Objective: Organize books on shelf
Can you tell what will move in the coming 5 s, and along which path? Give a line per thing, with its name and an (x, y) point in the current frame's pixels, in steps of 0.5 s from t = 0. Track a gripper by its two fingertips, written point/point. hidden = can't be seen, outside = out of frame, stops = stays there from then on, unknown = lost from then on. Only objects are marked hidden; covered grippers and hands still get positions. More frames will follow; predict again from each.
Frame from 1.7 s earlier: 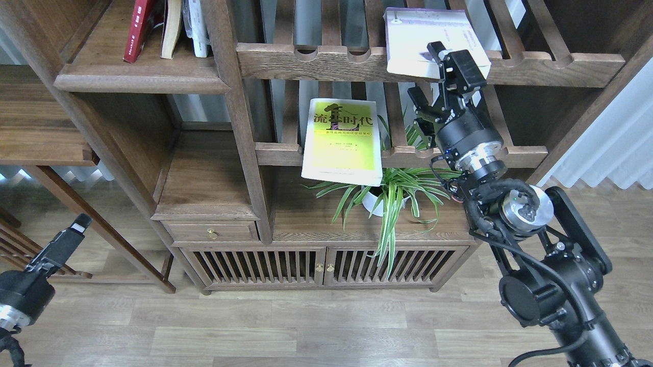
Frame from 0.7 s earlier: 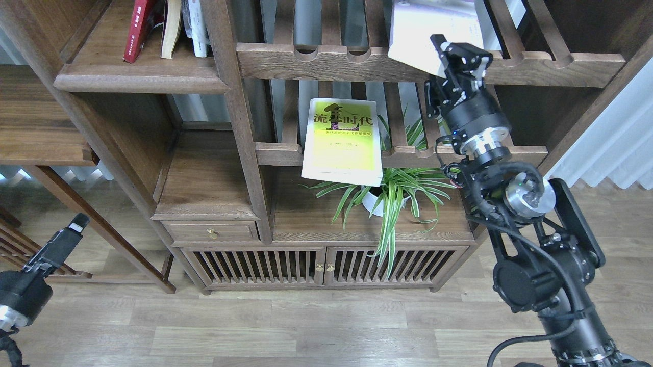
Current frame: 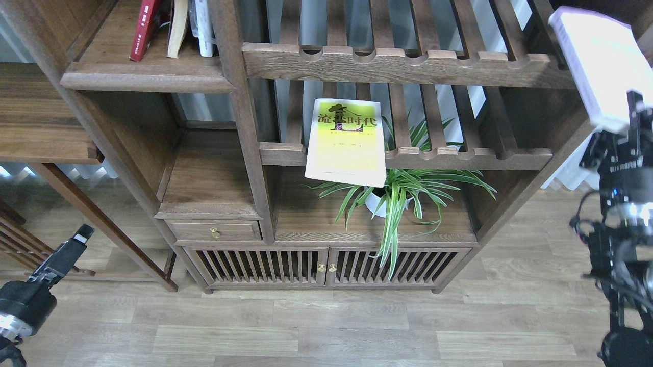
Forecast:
white and lavender book: (606, 68) (586, 154) (542, 215) (439, 252) (347, 253) (323, 252) (308, 254) (293, 262) (277, 269) (272, 274) (272, 281)
robot's left gripper: (60, 224)/(104, 251) (84, 246)/(124, 274) (109, 268)/(147, 294) (136, 283)/(176, 304) (129, 270)/(169, 288) (115, 250)/(156, 272) (181, 270)/(217, 293) (217, 269)/(251, 295) (238, 274)/(271, 301) (265, 276)/(287, 294) (277, 281)/(277, 282)
robot's right gripper: (623, 114)/(620, 113) (614, 201)/(611, 199) (539, 245)/(533, 244) (444, 272)/(439, 273) (364, 261)/(359, 263) (349, 257)/(344, 260) (329, 253)/(324, 256) (318, 261)/(313, 264) (306, 271)/(302, 274) (303, 277)/(298, 281) (306, 285)/(293, 296)

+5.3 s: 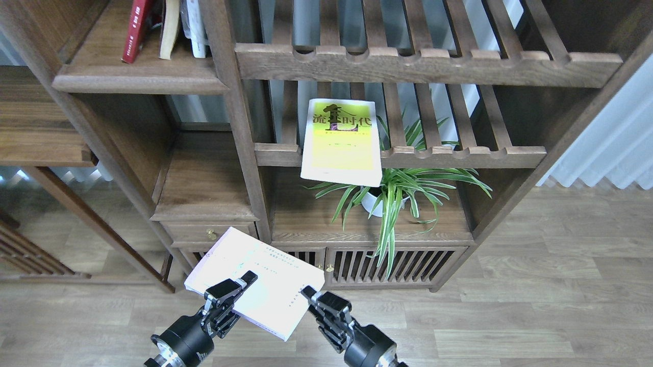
white and lavender book: (255, 282) (205, 259) (155, 236) (103, 206) (88, 163) (88, 106) (75, 53) (57, 17) (59, 4) (69, 0) hidden
robot's left gripper: (256, 282)/(257, 282) (200, 293)/(200, 294) (155, 230)/(156, 230) (111, 221)/(112, 221) (112, 163)/(113, 163) (99, 108)/(100, 108) (68, 42)/(70, 43) outside outside outside outside
robot's right gripper: (331, 290)/(298, 318) (365, 263)/(331, 283) (376, 250)/(341, 268) (380, 248)/(345, 266) stops

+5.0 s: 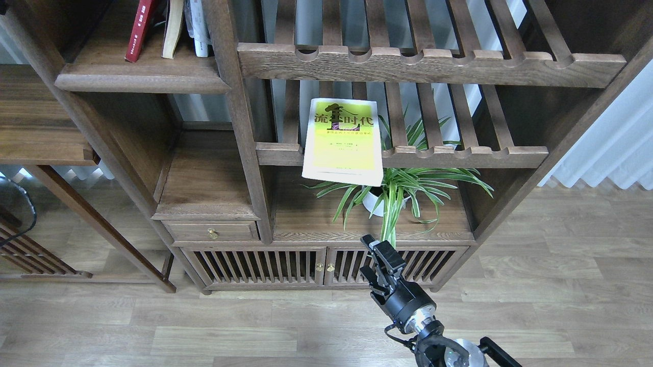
white and lavender book: hidden hidden (129, 0) (119, 0) hidden (118, 4) (126, 9) (138, 14) (134, 17) (133, 19) (131, 24)
red book: (139, 28) (139, 28) (139, 28) (139, 28) (139, 28) (140, 28) (145, 28) (157, 28) stops
robot's right gripper: (382, 247)/(347, 263) (382, 245)/(346, 262) (384, 244)/(348, 260) (383, 244)/(348, 260) (383, 243)/(348, 259) (384, 240)/(348, 256) (384, 239)/(348, 255) (386, 234)/(350, 250) stops

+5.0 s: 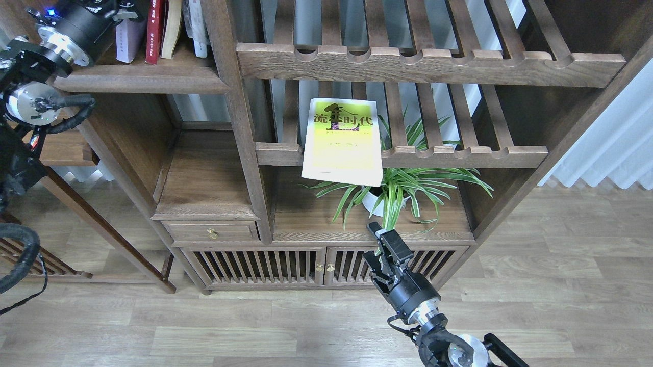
robot's left gripper: outside outside outside/(138, 8) outside/(163, 52) (148, 134)/(180, 173) (150, 171)/(184, 206) (180, 177)/(219, 205) (173, 208)/(212, 231) (170, 210)/(209, 233) (140, 200)/(183, 220) (107, 210)/(152, 229)
robot's right gripper: (387, 234)/(350, 249) (387, 229)/(350, 245) (391, 228)/(354, 243) (391, 228)/(354, 243) (393, 230)/(356, 245) (403, 227)/(365, 240) (403, 225)/(365, 237) (392, 225)/(354, 239) (377, 230)/(340, 247) (360, 240)/(324, 261) (347, 239)/(311, 262)

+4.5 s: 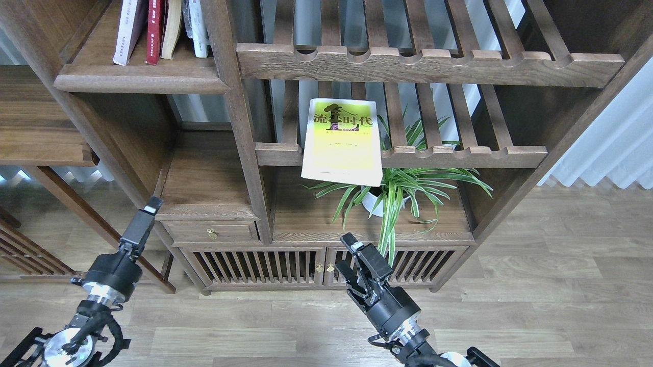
robot's left gripper: (140, 200)/(183, 220) (106, 210)/(152, 229) (91, 221)/(138, 239) (92, 222)/(139, 241) (77, 221)/(125, 239) (46, 229)/(98, 245) (44, 228)/(97, 244) (42, 227)/(95, 243) (37, 226)/(91, 242) (34, 225)/(87, 241) (18, 222)/(74, 238)
robot's right gripper: (360, 240)/(323, 261) (347, 239)/(310, 262) (341, 238)/(304, 262) (341, 237)/(304, 262) (335, 240)/(298, 266) (325, 236)/(291, 264) (350, 197)/(317, 219) (357, 175)/(324, 195) (360, 171)/(328, 187) (355, 162)/(341, 168) (338, 176)/(336, 177)

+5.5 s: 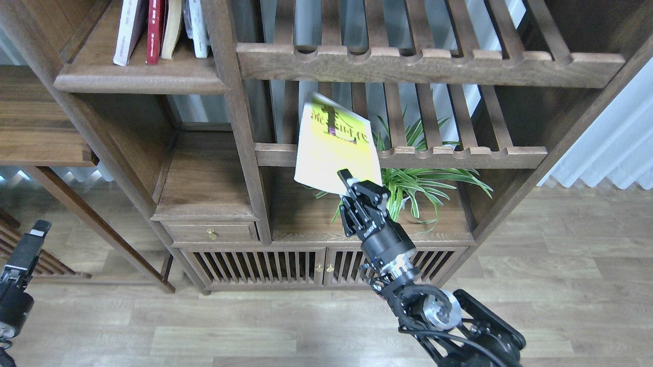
yellow book: (337, 145) (329, 186) (322, 227) (290, 262) (270, 266) (251, 269) (271, 254) (288, 241) (300, 232) (300, 233) (294, 234)
robot's left gripper: (19, 224)/(75, 240) (32, 246)/(85, 261) (57, 262)/(107, 276) (72, 230)/(122, 239) (122, 227)/(166, 245) (139, 196)/(181, 216) (115, 170)/(158, 190) (188, 178)/(216, 208) (200, 181)/(226, 212) (197, 215)/(220, 248) (207, 221)/(232, 252)
robot's right gripper: (338, 173)/(336, 174) (355, 231)/(353, 231) (333, 271)/(331, 272) (296, 288)/(294, 290) (264, 297)/(262, 300) (270, 283)/(268, 286) (321, 257)/(319, 260) (318, 256)/(316, 259) (313, 252)/(310, 255) (313, 251)/(310, 255) (307, 251)/(304, 255)

